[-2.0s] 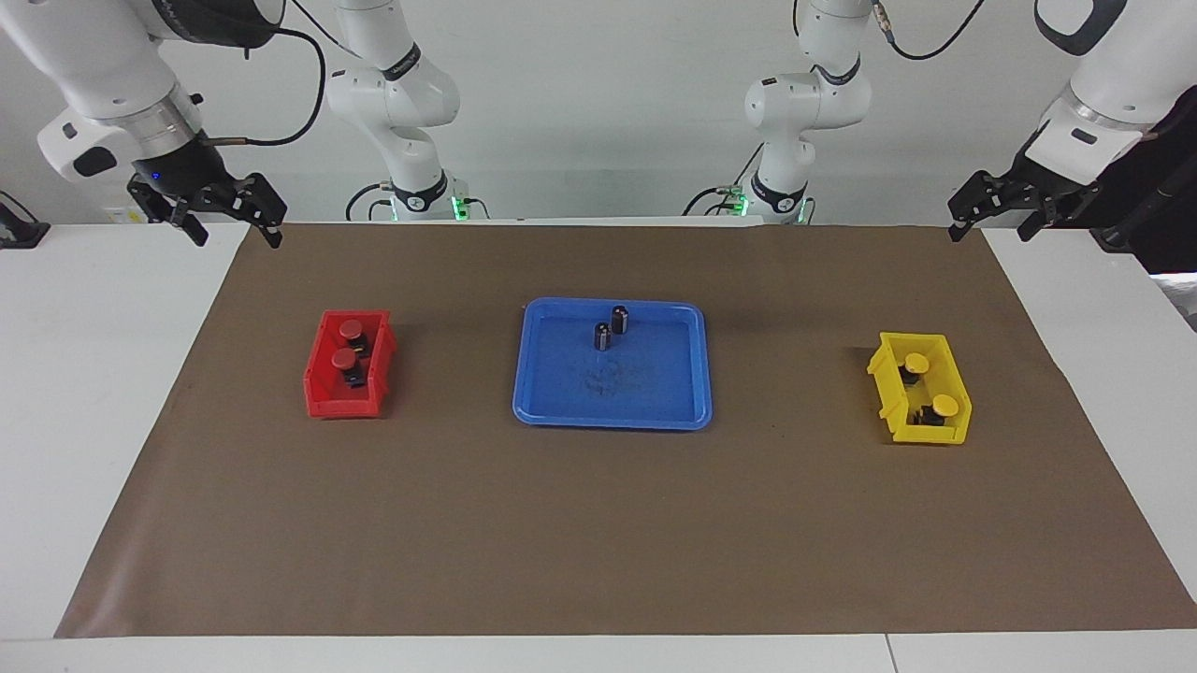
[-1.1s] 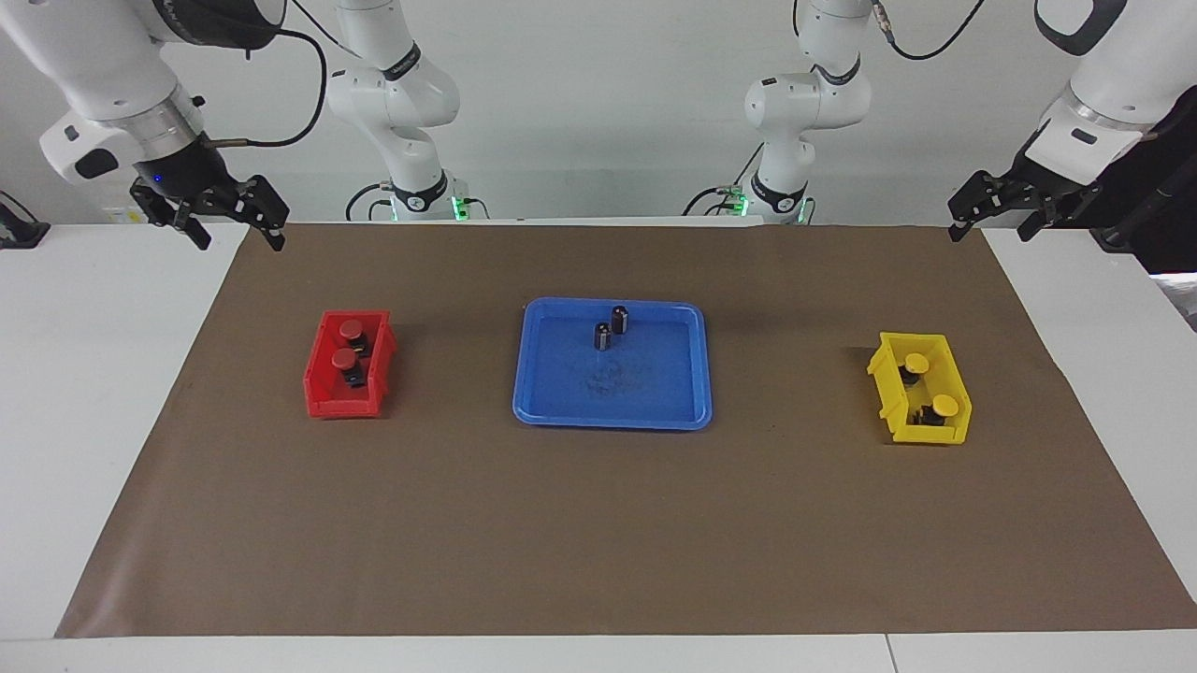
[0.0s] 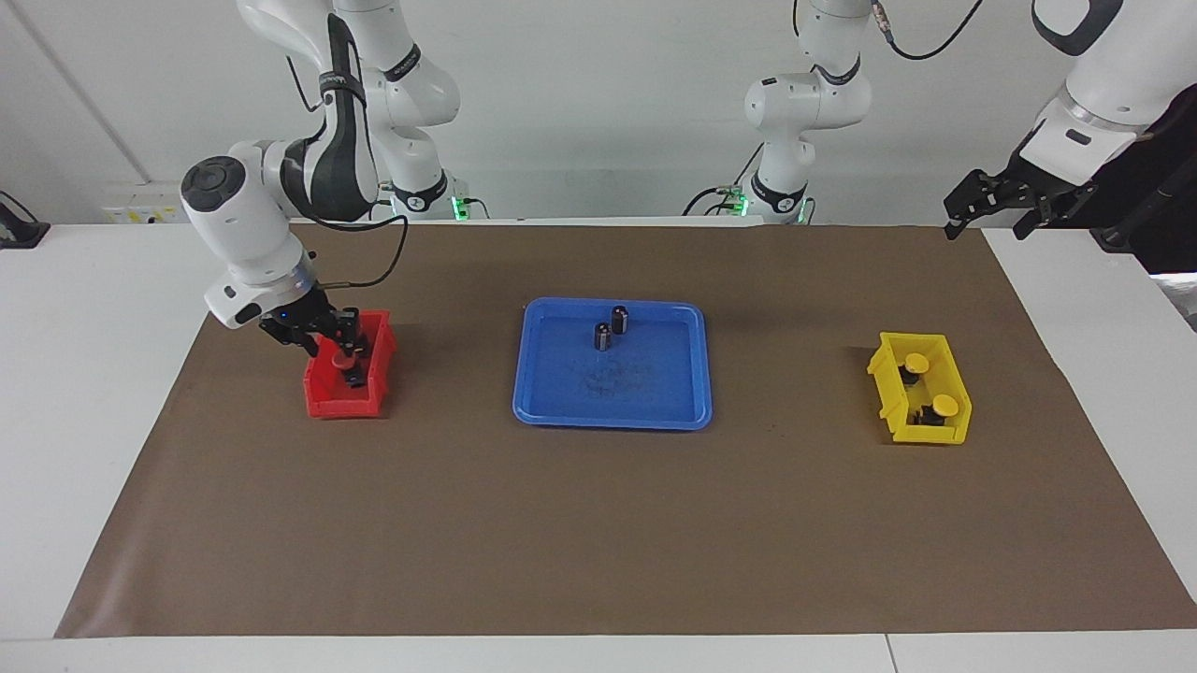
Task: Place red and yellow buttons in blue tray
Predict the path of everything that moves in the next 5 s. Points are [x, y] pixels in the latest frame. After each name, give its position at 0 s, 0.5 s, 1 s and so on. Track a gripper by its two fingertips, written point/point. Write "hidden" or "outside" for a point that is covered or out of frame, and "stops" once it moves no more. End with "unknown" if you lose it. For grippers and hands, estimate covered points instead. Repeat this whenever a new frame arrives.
red push button: [350, 368] [350, 368] [350, 368] [350, 368] [350, 368] [343, 354] [468, 350] [578, 355] [608, 364] stops
robot's left gripper: [955, 234]/[1019, 234] [949, 230]/[1013, 230] [949, 228]/[1013, 229] [945, 228]/[1009, 228] [946, 227]/[1010, 227] [945, 273]/[1007, 272] [934, 360]/[989, 357] [934, 393]/[972, 390] [928, 404]/[957, 395] [929, 408]/[957, 398] [932, 414]/[959, 404]
robot's right gripper: [316, 354]/[348, 353] [323, 360]/[355, 359] [326, 364]/[357, 362] [328, 363]/[359, 361] [332, 364]/[355, 362] [321, 350]/[347, 347] [451, 345]/[479, 343] [569, 345]/[594, 346] [604, 361]/[627, 363] [599, 364]/[621, 366] [586, 367]/[626, 372]

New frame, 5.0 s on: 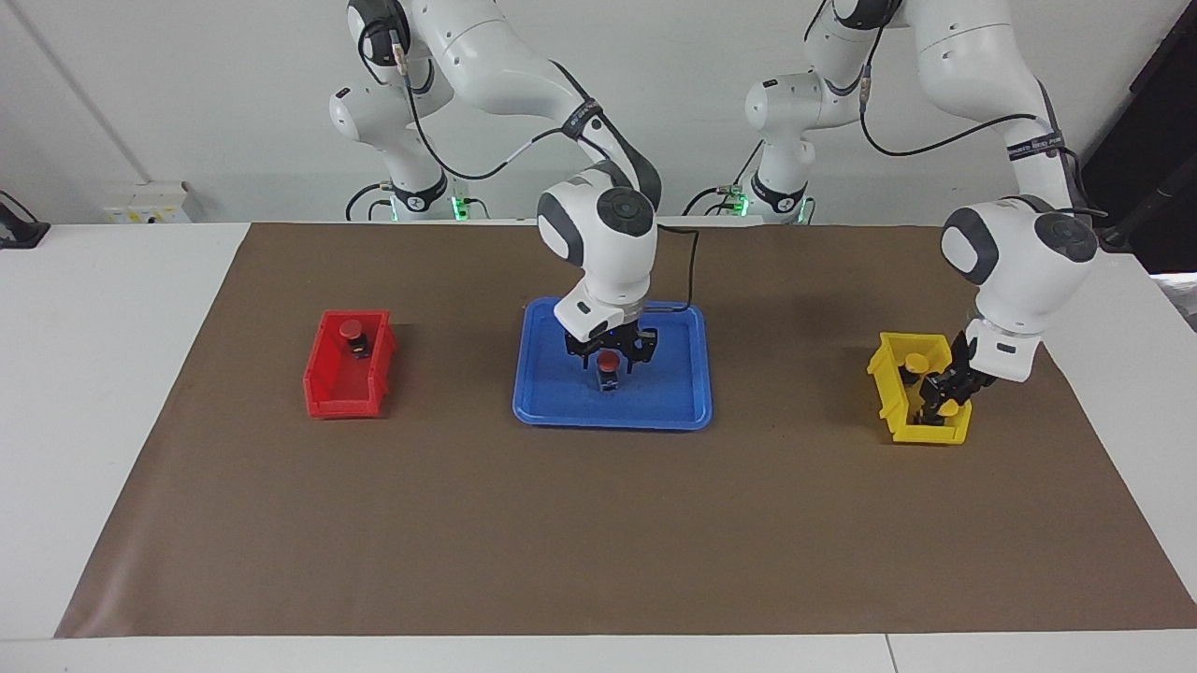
red push button: [355, 338] [355, 338] [355, 338] [355, 338] [355, 338] [355, 338] [355, 338] [343, 332] [416, 334] [513, 351] [561, 364]
yellow push button: [935, 411] [934, 410] [872, 390] [745, 373] [654, 370] stops
robot's left gripper: [932, 414]/[959, 404] [939, 411]/[959, 405] [932, 377]/[957, 374] [697, 357]/[722, 359] [646, 366]/[669, 368] [642, 371]/[664, 372] [643, 345]/[689, 346] [790, 294]/[850, 297] [928, 285]/[989, 289] [921, 369]/[973, 368] [913, 374]/[951, 373]
robot's right gripper: [587, 367]/[627, 371] [474, 361]/[528, 363] [326, 310]/[378, 308] [323, 323]/[360, 321] [333, 337]/[367, 335] [331, 338]/[364, 335] [339, 338]/[364, 335] [331, 333]/[354, 330] [381, 327]/[408, 324] [519, 350]/[543, 350] [546, 363]/[569, 364]

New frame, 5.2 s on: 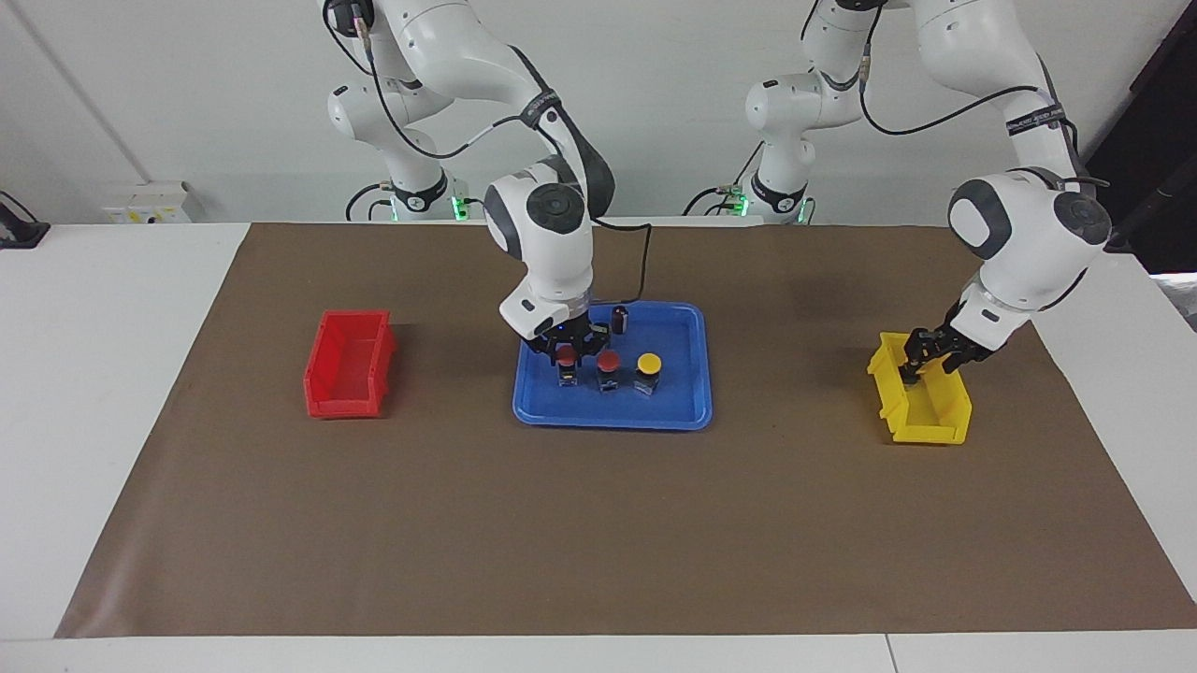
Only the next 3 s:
yellow push button: [913, 370] [913, 370] [948, 352] [785, 355] [692, 369] [684, 374] [683, 376]
robot's left gripper: [912, 372]/[947, 371] [905, 368]/[935, 367] [942, 350]/[966, 350] [781, 339]/[806, 337] [683, 365]/[705, 365] [677, 369]/[699, 368] [673, 367]/[709, 365]
robot's right gripper: [555, 363]/[577, 364] [541, 368]/[579, 371] [433, 344]/[493, 352] [271, 265]/[336, 274] [219, 232]/[285, 239] stops

